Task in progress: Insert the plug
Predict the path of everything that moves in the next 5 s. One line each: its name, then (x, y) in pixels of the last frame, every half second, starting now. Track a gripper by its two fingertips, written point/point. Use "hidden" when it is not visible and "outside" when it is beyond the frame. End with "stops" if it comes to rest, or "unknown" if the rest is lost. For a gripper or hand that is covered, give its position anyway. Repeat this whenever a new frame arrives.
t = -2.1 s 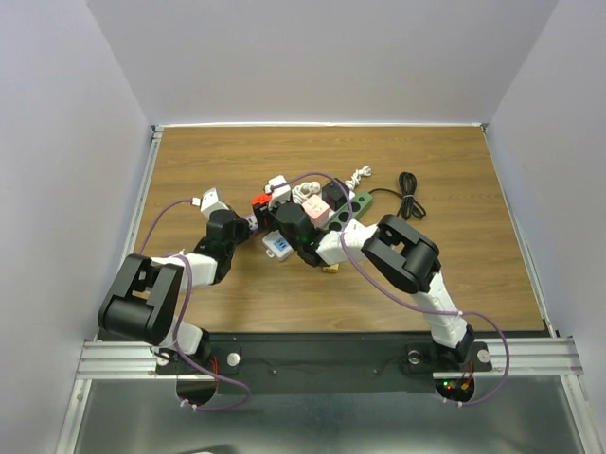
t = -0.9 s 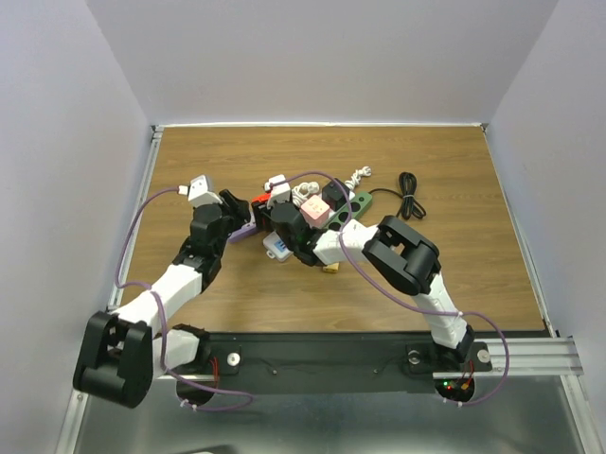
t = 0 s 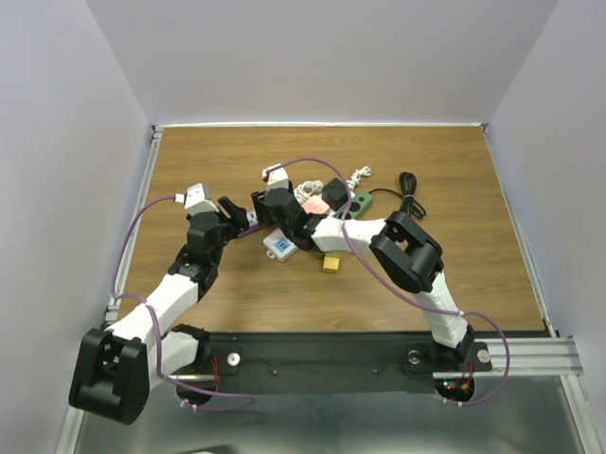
yellow plug: (330, 265) (330, 265) (330, 265) (330, 265) (330, 265) hidden hidden hidden hidden (321, 212) (322, 218)
robot's left gripper: (222, 217)/(243, 208) (221, 217)/(243, 208) (220, 216)/(242, 207) (246, 221)/(270, 217) (304, 253)/(329, 259) (324, 255)/(350, 261) (322, 251)/(346, 256) (330, 250)/(346, 253) (324, 222)/(340, 224) (307, 203)/(321, 199) (311, 208)/(322, 200)
robot's right gripper: (262, 207)/(281, 200) (262, 213)/(283, 203) (264, 223)/(289, 208) (283, 218)/(310, 202) (346, 215)/(376, 211) (351, 217)/(381, 215) (352, 218)/(381, 215) (357, 220)/(387, 218) (358, 225)/(387, 221) (346, 230)/(368, 219) (322, 234)/(340, 218)

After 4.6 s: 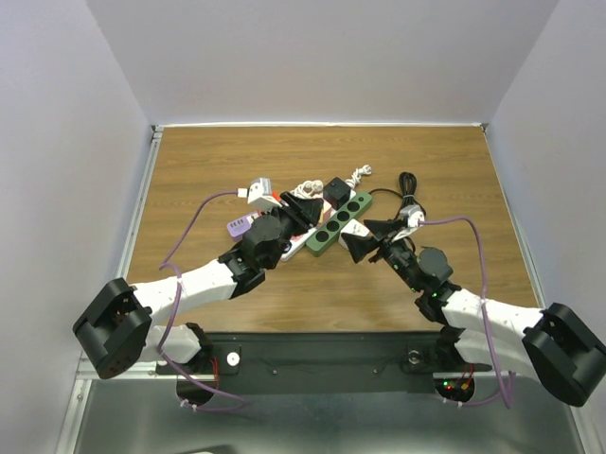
yellow plug: (321, 212) (322, 219) (322, 223) (321, 224) (321, 229) (324, 240) (325, 260) (327, 275) (328, 277) (329, 276) (326, 266)
robot's left gripper: (307, 204)/(320, 198) (312, 208)/(323, 201) (311, 217)/(320, 210) (303, 216)/(313, 209) (284, 215)/(306, 210) (281, 218)/(309, 233) (311, 242)/(325, 278) (323, 257)/(328, 293) (327, 268)/(329, 290) (327, 273)/(328, 287) (323, 259)/(326, 273)
robot's right gripper: (342, 232)/(362, 219) (319, 234)/(337, 217) (305, 230)/(322, 213) (308, 224)/(314, 218) (324, 216)/(332, 211) (324, 230)/(331, 224) (321, 275)/(323, 265) (323, 285)/(322, 274) (326, 286)/(326, 275) (327, 288)/(326, 277) (324, 285)/(329, 254)

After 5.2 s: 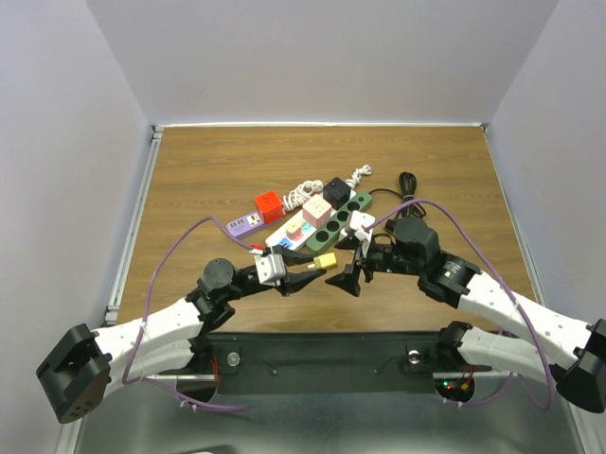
yellow plug: (325, 262) (317, 254) (313, 253) (311, 249) (311, 246) (310, 244) (310, 241) (309, 237) (322, 215) (338, 206) (338, 215)
robot's left gripper: (321, 256)/(325, 269) (311, 246)/(318, 259) (308, 249)/(314, 261) (306, 243)/(313, 256) (304, 240)/(311, 252) (305, 239)/(313, 251) (304, 237)/(312, 250) (303, 233)/(312, 245) (300, 233)/(315, 255) (294, 227)/(312, 247) (270, 215)/(294, 227)
robot's right gripper: (323, 279)/(332, 247) (327, 252)/(346, 223) (333, 227)/(357, 206) (317, 243)/(328, 221) (308, 253)/(315, 235) (309, 251)/(313, 236) (309, 246)/(311, 236) (308, 235)/(313, 226) (318, 213)/(326, 205) (338, 202)/(350, 193) (333, 219)/(345, 210)

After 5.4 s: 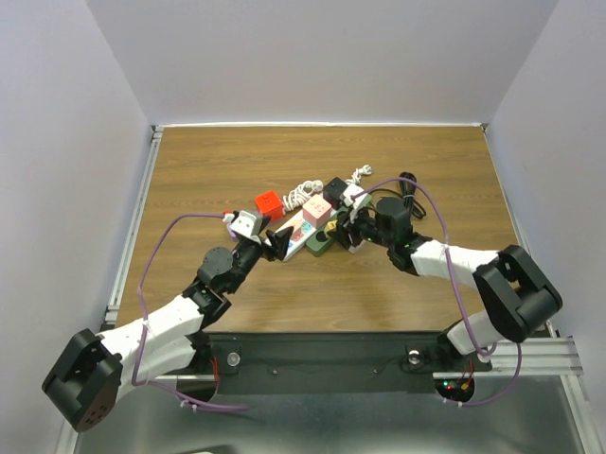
yellow plug: (331, 227) (327, 225) (322, 223) (320, 223) (319, 223) (321, 224) (324, 224) (323, 226) stops
robot's right gripper: (326, 231)/(334, 219) (317, 227)/(324, 213) (316, 229)/(322, 216) (314, 228)/(320, 215) (315, 227)/(321, 213) (317, 227)/(324, 214) (320, 226)/(327, 213) (317, 232)/(322, 218) stops

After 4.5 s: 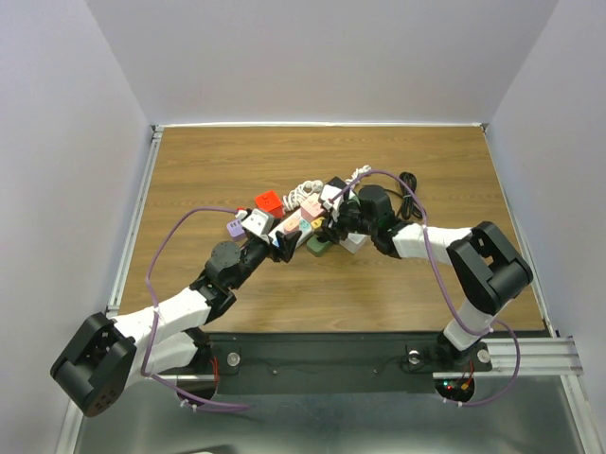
yellow plug: (318, 224) (320, 226) (324, 228) (324, 228) (328, 232) (333, 231) (331, 241) (330, 243) (329, 239) stops
robot's left gripper: (278, 218)/(300, 231) (279, 218)/(300, 231) (280, 219)/(301, 232) (282, 219)/(302, 233) (306, 233)/(320, 249) (310, 233)/(325, 249) (316, 236)/(330, 253) (324, 243)/(331, 253) (324, 240)/(332, 249) stops
robot's right gripper: (313, 230)/(318, 216) (313, 231)/(319, 217) (317, 234)/(323, 220) (315, 233)/(322, 219) (322, 237)/(330, 224) (326, 237)/(334, 224) (323, 249)/(329, 236) (323, 250)/(328, 237) (320, 245)/(330, 228) (322, 236)/(334, 220) (320, 239)/(330, 225)

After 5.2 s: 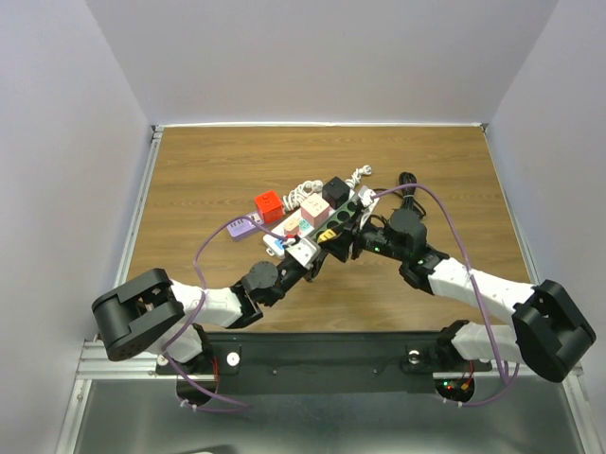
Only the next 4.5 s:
yellow plug: (327, 236) (328, 227) (328, 217) (322, 223) (321, 225) (320, 225) (318, 224) (320, 226) stops
robot's left gripper: (320, 238)/(329, 246) (312, 235)/(328, 248) (304, 239)/(330, 261) (294, 237)/(320, 258) (295, 238)/(320, 259) stops
robot's right gripper: (318, 241)/(326, 230) (315, 235)/(324, 225) (322, 220)/(332, 210) (313, 229)/(320, 216) (313, 231)/(319, 219) (312, 231)/(319, 219) (312, 230)/(318, 218) (313, 229)/(321, 218) (318, 230)/(327, 219) (317, 231)/(326, 220)

